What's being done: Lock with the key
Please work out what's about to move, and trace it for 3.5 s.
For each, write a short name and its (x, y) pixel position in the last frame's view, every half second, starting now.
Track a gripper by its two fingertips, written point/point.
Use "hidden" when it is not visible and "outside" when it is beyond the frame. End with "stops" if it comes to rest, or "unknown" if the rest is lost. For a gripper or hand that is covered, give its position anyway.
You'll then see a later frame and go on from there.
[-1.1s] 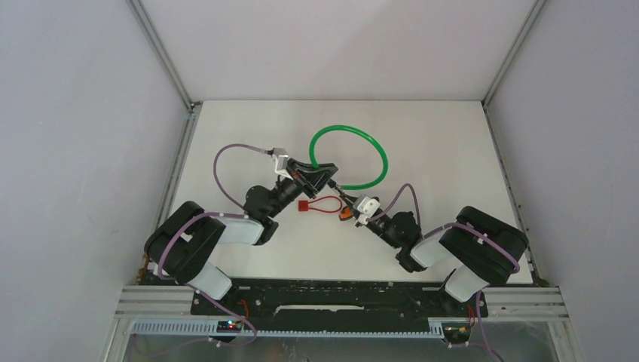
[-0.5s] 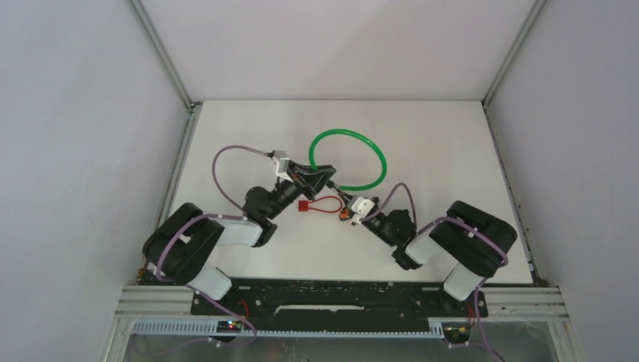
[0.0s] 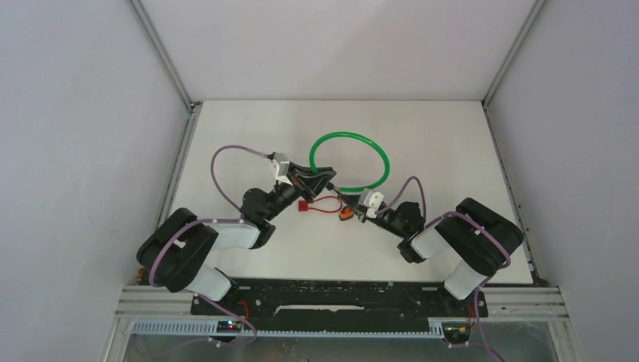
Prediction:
green cable lock: (348, 162) (323, 158) (318, 155) (311, 151) (296, 152) (284, 160) (281, 173) (279, 178)
small silver keys: (336, 192) (340, 197) (361, 189) (366, 191) stops
robot's left gripper: (334, 169)/(335, 170) (316, 157)/(317, 159) (307, 162)/(308, 163) (297, 164)/(299, 165) (287, 156)/(289, 156) (279, 186)/(281, 185) (269, 187)/(273, 185) (252, 189)/(275, 178)
robot's right gripper: (338, 193)/(338, 193) (339, 194)/(339, 194) (356, 180)/(356, 180) (369, 182)/(375, 181) (371, 178)/(382, 177) (365, 175)/(382, 173) (358, 178)/(382, 173) (357, 180)/(382, 175)

